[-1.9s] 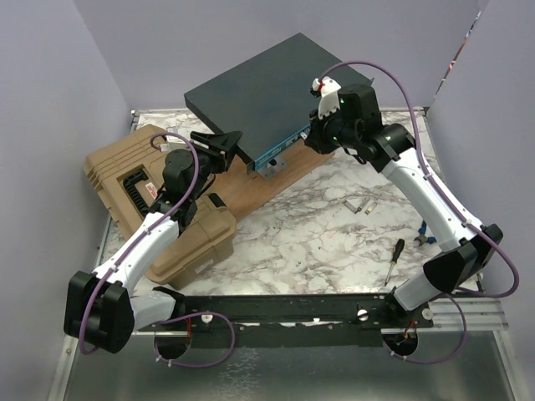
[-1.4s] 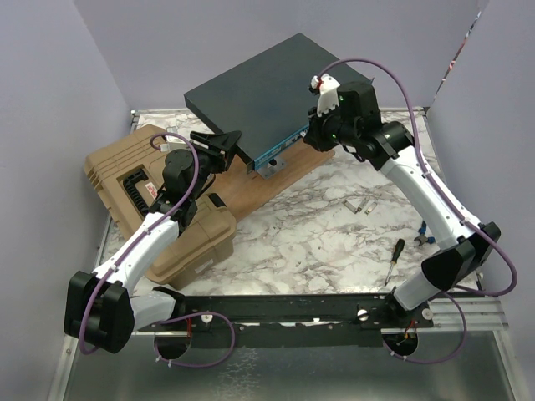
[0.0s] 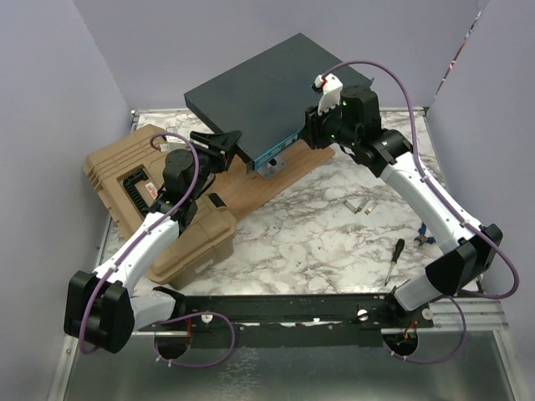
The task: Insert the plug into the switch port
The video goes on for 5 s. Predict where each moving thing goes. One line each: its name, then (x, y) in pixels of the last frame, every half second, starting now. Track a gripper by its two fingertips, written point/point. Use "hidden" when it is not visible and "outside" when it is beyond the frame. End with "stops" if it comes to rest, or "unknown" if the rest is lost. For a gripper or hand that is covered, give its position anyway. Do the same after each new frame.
robot's left gripper: (238, 142)/(240, 132) (238, 142)/(240, 132) (238, 142)/(240, 132) (238, 142)/(240, 132) (238, 142)/(240, 132) (238, 142)/(239, 132) (238, 141)/(239, 132) (239, 148)/(242, 132) (229, 158)/(238, 138) (195, 160)/(217, 148) (183, 158)/(211, 151)
robot's right gripper: (299, 133)/(306, 129) (309, 138)/(313, 135) (309, 139)/(309, 138) (305, 135)/(305, 135) (303, 133)/(303, 133) (301, 132)/(301, 132) (302, 132)/(304, 132) (318, 144)/(336, 142) (340, 174)/(361, 177) (354, 191)/(370, 197) (344, 199)/(358, 203)

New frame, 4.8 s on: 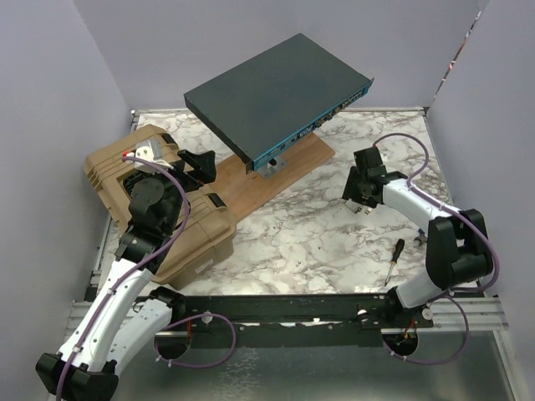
small metal plug module: (351, 206) (349, 207) (348, 209) hidden hidden hidden hidden (303, 226) (303, 226) (300, 227) (295, 228)
robot's left gripper: (185, 159)/(212, 151) (185, 158)/(213, 152) (190, 159)/(217, 154) (192, 158)/(219, 152) (193, 158)/(220, 152) (197, 158)/(224, 152) stops
robot's right gripper: (348, 197)/(363, 202) (342, 202)/(357, 205) (341, 208)/(351, 210) (343, 213)/(348, 213) (332, 220)/(334, 220) (308, 233)/(309, 232) (307, 236)/(316, 234) (303, 238)/(315, 235) (301, 231)/(307, 230) (304, 234)/(306, 234) (295, 225)/(296, 224)

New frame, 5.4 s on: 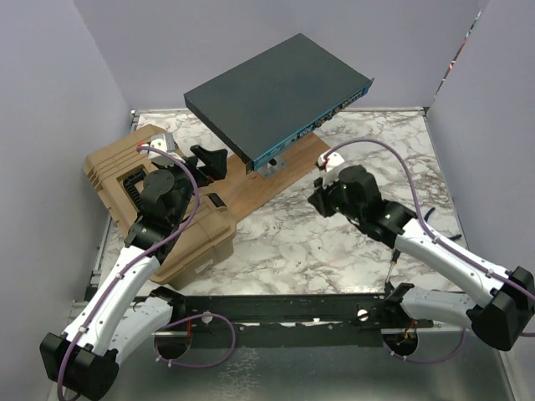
small metal plug module: hidden hidden (315, 145) (316, 139) (317, 137) (317, 136) (316, 135) (315, 135) (314, 133) (314, 130) (314, 129)
robot's right gripper: (310, 198)/(312, 197) (319, 168)/(321, 167) (320, 150)/(321, 149) (321, 142)/(323, 141) (322, 140)/(324, 140) (321, 137)/(322, 137) (319, 138)/(321, 138) (319, 138)/(321, 137) (318, 137)/(320, 136) (318, 133)/(319, 132) (316, 131)/(320, 128)

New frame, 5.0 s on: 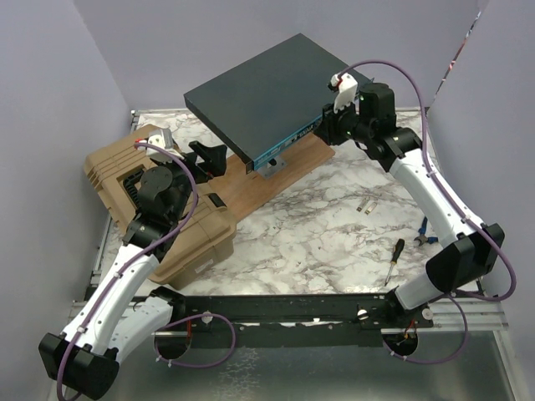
robot's left gripper: (197, 151)/(224, 145) (202, 153)/(226, 143) (208, 155)/(229, 143) (211, 154)/(232, 141) (215, 151)/(235, 138) (221, 150)/(238, 136) (233, 147)/(242, 132) (239, 143)/(243, 133) stops
robot's right gripper: (316, 130)/(322, 127) (330, 138)/(335, 136) (323, 141)/(324, 141) (316, 136)/(316, 136) (313, 135)/(313, 135) (319, 140)/(320, 140) (318, 131)/(320, 131) (314, 131)/(316, 130) (311, 128)/(312, 127) (310, 128)/(311, 127) (322, 136)/(331, 133)

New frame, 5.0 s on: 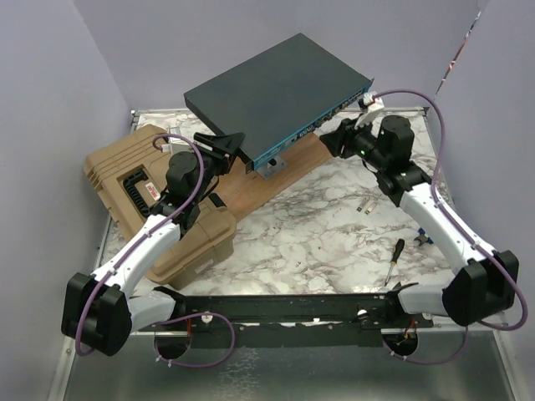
small metal plug module: (363, 203) (363, 203) (363, 203) (363, 203) hidden hidden (358, 193) (357, 195) (356, 199) hidden hidden
robot's left gripper: (240, 144)/(242, 134) (230, 155)/(240, 137) (201, 156)/(220, 142) (190, 159)/(212, 146) stops
robot's right gripper: (322, 136)/(331, 133) (342, 161)/(362, 161) (347, 183)/(369, 189) (347, 200)/(366, 208) (345, 203)/(364, 212) (333, 184)/(351, 191) (355, 174)/(370, 182) (349, 185)/(362, 192) (348, 199)/(358, 204) (339, 203)/(347, 206) (345, 204)/(354, 207)

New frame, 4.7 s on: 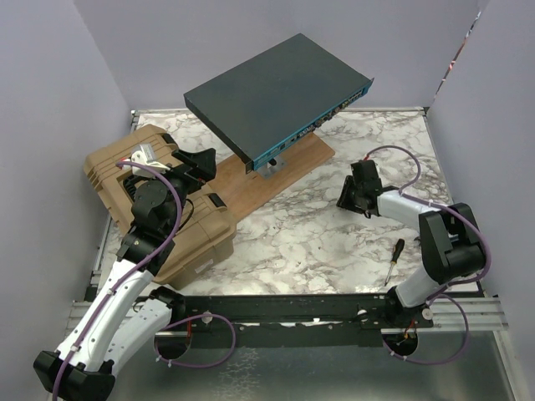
small metal plug module: hidden hidden hidden hidden (351, 155) (347, 143) (338, 126) (329, 125) (326, 124) stops
robot's left gripper: (190, 161)/(212, 149) (190, 161)/(212, 149) (190, 161)/(213, 149) (191, 162)/(214, 149) (193, 162)/(216, 150) (197, 161)/(219, 147) (204, 158)/(225, 145) (208, 156)/(229, 142) (213, 156)/(233, 142) stops
robot's right gripper: (340, 203)/(348, 206) (345, 204)/(353, 207) (345, 202)/(350, 203) (349, 204)/(350, 205) (351, 173)/(353, 173) (350, 149)/(352, 149) (342, 132)/(344, 132) (334, 129)/(335, 128) (332, 129)/(333, 129) stops

